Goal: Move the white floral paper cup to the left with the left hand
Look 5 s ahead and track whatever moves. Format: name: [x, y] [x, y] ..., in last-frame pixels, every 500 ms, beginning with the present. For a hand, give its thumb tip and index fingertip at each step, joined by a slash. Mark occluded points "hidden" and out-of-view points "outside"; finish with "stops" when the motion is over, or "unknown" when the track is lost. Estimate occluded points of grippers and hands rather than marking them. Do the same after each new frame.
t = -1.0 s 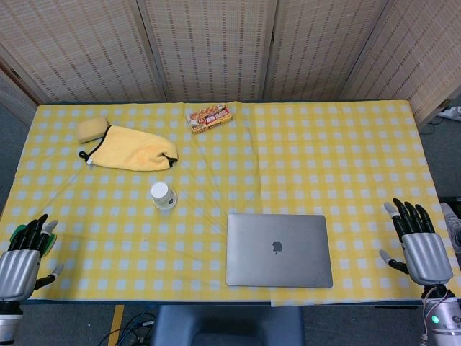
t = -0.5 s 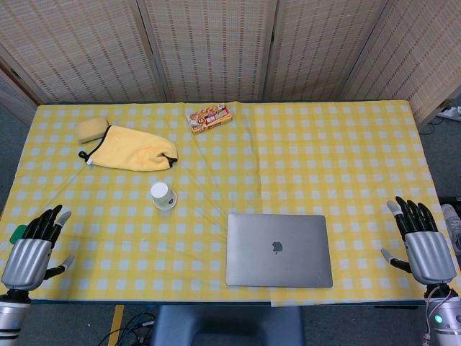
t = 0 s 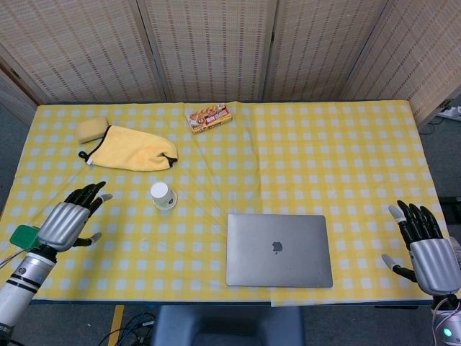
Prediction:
white floral paper cup: [164, 196] [164, 196] [164, 196] [164, 196] [164, 196] [164, 196] [167, 196] [172, 191] [168, 183] [148, 179] [129, 186]
white floral paper cup: [164, 197] [164, 197] [164, 197] [164, 197] [164, 197] [165, 197] [168, 197] [173, 196] stops
left robot hand: [100, 234]/[112, 196] [125, 218]/[142, 183] [145, 201]/[159, 170] [145, 203]/[161, 174] [151, 198]/[166, 174] [152, 198]/[166, 174] [155, 198]/[169, 175] [159, 195]/[173, 170] [156, 190]/[170, 161] [135, 187]/[146, 159] [116, 193]/[123, 170]
right robot hand: [382, 255]/[390, 206] [380, 254]/[385, 205] [377, 249]/[382, 201] [378, 249]/[384, 201] [380, 249]/[386, 200] [380, 249]/[387, 200] [380, 250]/[387, 201] [382, 251]/[389, 202] [382, 252]/[390, 204] [379, 253]/[385, 204] [374, 254]/[378, 206]

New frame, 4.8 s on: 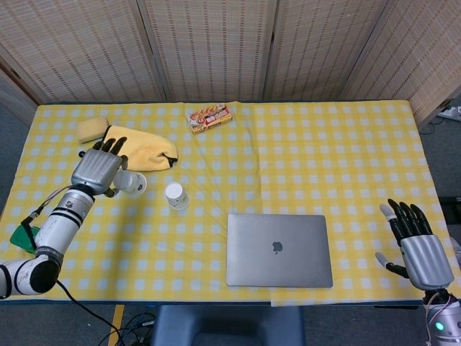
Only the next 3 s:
white floral paper cup: [130, 182] [126, 192] [136, 197] stops
left robot hand: [117, 190]/[125, 164] [113, 199]/[120, 177] [123, 201]/[131, 180] [129, 202]/[142, 171] [123, 212]/[135, 167] [74, 253]/[74, 207] [48, 274]/[37, 229]
right robot hand: [376, 253]/[380, 205] [372, 255]/[375, 208] [373, 254]/[376, 206] [376, 253]/[379, 205] [375, 255]/[378, 207] [369, 260]/[371, 212] [363, 264]/[363, 218]

